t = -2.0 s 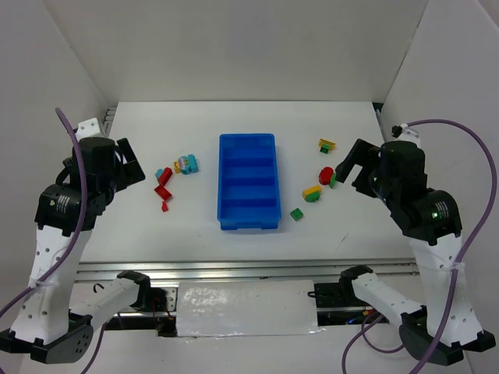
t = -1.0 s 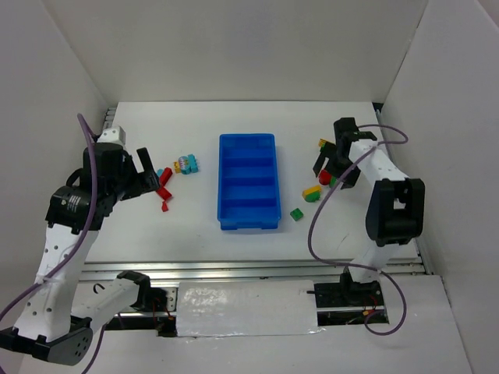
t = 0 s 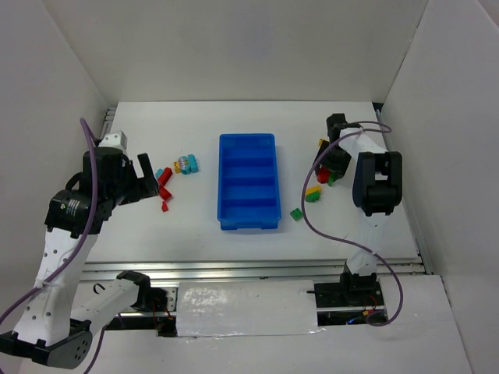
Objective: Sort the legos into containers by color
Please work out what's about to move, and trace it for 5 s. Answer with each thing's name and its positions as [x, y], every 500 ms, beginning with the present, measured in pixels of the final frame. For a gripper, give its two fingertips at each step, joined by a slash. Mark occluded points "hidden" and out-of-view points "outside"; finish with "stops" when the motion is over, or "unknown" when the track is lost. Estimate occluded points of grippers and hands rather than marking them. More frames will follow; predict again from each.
red rounded lego with flower print: [324, 175] [280, 177] [251, 183] [238, 189] [236, 189] [235, 193] [233, 205] [230, 217] [226, 217] [221, 204] [210, 190]
green oblong lego: [331, 179] [288, 176] [265, 176] hidden hidden [244, 187] [243, 199] [243, 212] [245, 212] [250, 201] [255, 193]
robot's left gripper: [126, 190]/[156, 183] [169, 160]/[193, 152] [215, 171]/[231, 164] [231, 191]/[245, 186] [235, 191]/[242, 189] [230, 184]/[238, 185] [232, 198]/[235, 203] [229, 216]/[228, 223] [229, 217]/[228, 224] [230, 206]/[232, 213] [201, 184]/[211, 186]
robot's right gripper: [318, 174]/[334, 180] [259, 164]/[276, 159] [242, 200]/[255, 186] [234, 199]/[247, 185] [224, 202]/[243, 184] [248, 210]/[266, 194] [262, 206]/[280, 192] [255, 214]/[258, 198] [241, 218]/[240, 213] [251, 205]/[252, 199] [252, 194]/[259, 192]

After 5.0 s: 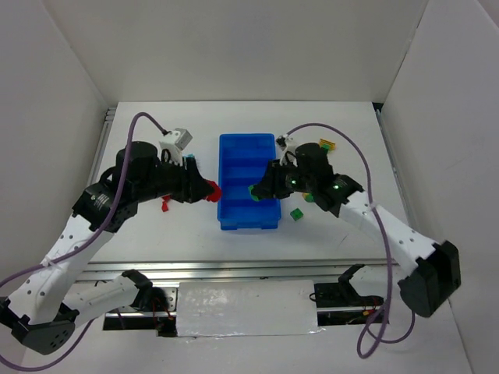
red rounded lego with flower print: [211, 191] [192, 177] [202, 175] [231, 180] [242, 188] [234, 191] stops
green oblong lego: [255, 192] [254, 203] [251, 213] stops
small green square lego: [296, 214] [296, 214] [296, 214] [296, 214] [296, 214] [296, 214] [296, 214] [297, 215] [300, 219] [277, 205] [254, 199]
robot's left gripper: [205, 185]/[214, 188] [181, 172]/[192, 172] [190, 172]/[201, 172] [228, 177]/[237, 177] [236, 178]/[252, 178] [223, 160]/[247, 160] [166, 164]/[195, 163] [144, 185]/[175, 184] [138, 188]/[169, 187] stops
robot's right gripper: [253, 192]/[259, 191] [251, 203]/[258, 202] [246, 198]/[265, 196] [293, 185]/[317, 194] [300, 193]/[323, 202] [293, 211]/[318, 218] [289, 215]/[312, 218] [292, 211]/[303, 212] [295, 214]/[305, 215] [281, 191]/[290, 193] [249, 193]/[258, 196]

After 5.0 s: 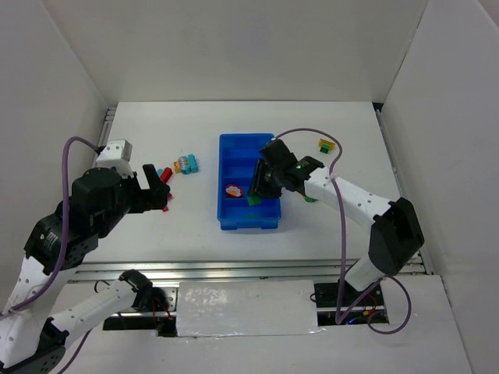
small green square lego: [254, 199] [253, 199] [254, 200] [255, 202] [250, 208] stops
yellow rectangular lego: [311, 190] [311, 190] [311, 190] hidden hidden [311, 190] [310, 195] [309, 199] [287, 187] [254, 183] [243, 186]
green rounded lego: [313, 197] [313, 197] [313, 197] [313, 197] [313, 197] [313, 197] [313, 199] [315, 199] hidden [258, 186] [251, 189]
robot's left gripper: [138, 187]/[169, 186] [136, 188]/[167, 187] [138, 188]/[169, 186] [142, 189]/[172, 188] [140, 193]/[170, 192] [142, 194]/[172, 194] [147, 195]/[176, 196] [149, 197]/[178, 198] [201, 197]/[222, 198] [237, 186]/[253, 189] [237, 189]/[250, 191]
robot's right gripper: [249, 194]/[258, 196] [247, 192]/[257, 195] [249, 195]/[259, 197] [252, 196]/[261, 198] [247, 195]/[270, 199] [307, 178]/[327, 194] [310, 187]/[325, 204] [309, 189]/[320, 201] [282, 176]/[297, 186] [248, 174]/[263, 185] [238, 172]/[253, 183]

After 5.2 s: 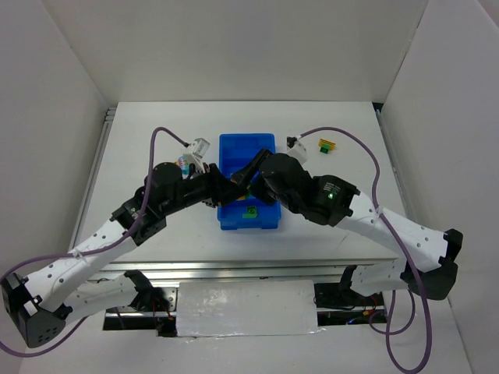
yellow rectangular lego: [240, 189] [236, 188] [240, 203] [241, 208] [239, 203] [224, 185] [206, 169] [204, 167] [223, 163] [243, 161] [246, 166]
green rounded lego: [248, 190] [246, 190] [250, 207] [250, 213] [250, 210] [253, 199] [258, 192] [265, 208] [265, 213] stops
robot's left gripper: [240, 188]/[246, 189] [239, 189]/[246, 192] [247, 208]/[248, 214] [246, 210]/[246, 217] [245, 206]/[246, 213] [230, 185]/[234, 190] [201, 170]/[210, 172] [201, 170]/[211, 170] [226, 160]/[235, 160] [240, 166]/[248, 166] [239, 165]/[253, 165]
robot's right gripper: [234, 176]/[250, 187] [244, 167]/[263, 180] [255, 201]/[257, 188] [250, 209]/[249, 201] [250, 207]/[249, 200] [254, 201]/[255, 196] [259, 191]/[267, 191] [253, 196]/[269, 197] [272, 173]/[291, 180] [295, 182]/[315, 190] [295, 183]/[316, 192]

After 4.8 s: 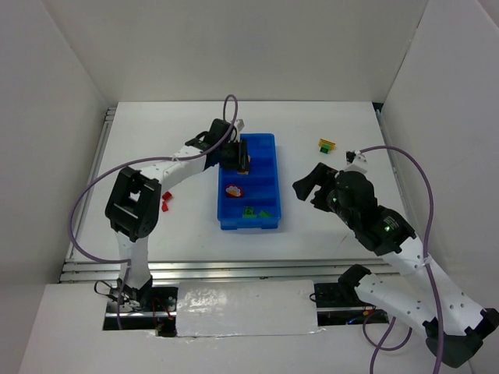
yellow lego with black stripes: [327, 143] [327, 143] hidden [327, 143] [326, 145] [325, 144] hidden hidden [249, 176] [239, 191] [225, 193]
small green square lego: [324, 149] [324, 149] [324, 149] [324, 149] [325, 149] [325, 149] [325, 151] [297, 164] [253, 183] [243, 199] hidden
robot's left gripper: [240, 169]/[250, 169] [238, 164]/[254, 163] [205, 137]/[231, 137] [179, 168]/[206, 171] [177, 178]/[204, 181] [178, 178]/[204, 181] [179, 182]/[205, 184] [182, 151]/[209, 147] [217, 174]/[234, 163] [223, 187]/[236, 176] [226, 197]/[238, 188]
robot's right gripper: [295, 183]/[316, 191] [295, 183]/[315, 191] [310, 155]/[330, 171] [318, 143]/[338, 153] [316, 149]/[332, 156] [317, 146]/[328, 150] [319, 149]/[326, 151] [287, 144]/[296, 146] [248, 188]/[255, 183] [239, 204]/[247, 198] [226, 201]/[234, 195]

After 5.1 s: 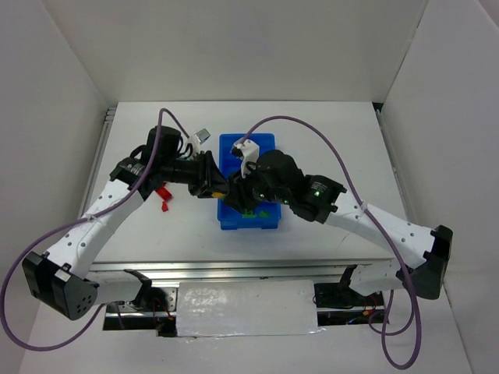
yellow lego with black stripes: [221, 192] [225, 170] [229, 148] [242, 139] hidden [253, 173] [253, 173] [253, 173] hidden hidden hidden
small green square lego: hidden hidden [260, 210] [284, 203] [292, 203] [293, 203] hidden hidden hidden hidden [257, 208]
robot's left gripper: [230, 195]/[235, 191] [230, 187]/[237, 185] [226, 157]/[234, 156] [239, 148]/[247, 149] [238, 157]/[250, 159] [227, 148]/[248, 150] [153, 140]/[182, 134] [136, 180]/[166, 173] [135, 183]/[165, 175] [139, 184]/[168, 176] [144, 196]/[168, 186]
robot's right gripper: [224, 201]/[231, 195] [231, 205]/[238, 198] [258, 214]/[267, 209] [283, 206]/[292, 203] [288, 206]/[297, 202] [284, 208]/[293, 205] [262, 208]/[272, 207] [251, 202]/[261, 202] [251, 210]/[261, 209] [245, 204]/[264, 204] [242, 193]/[264, 193]

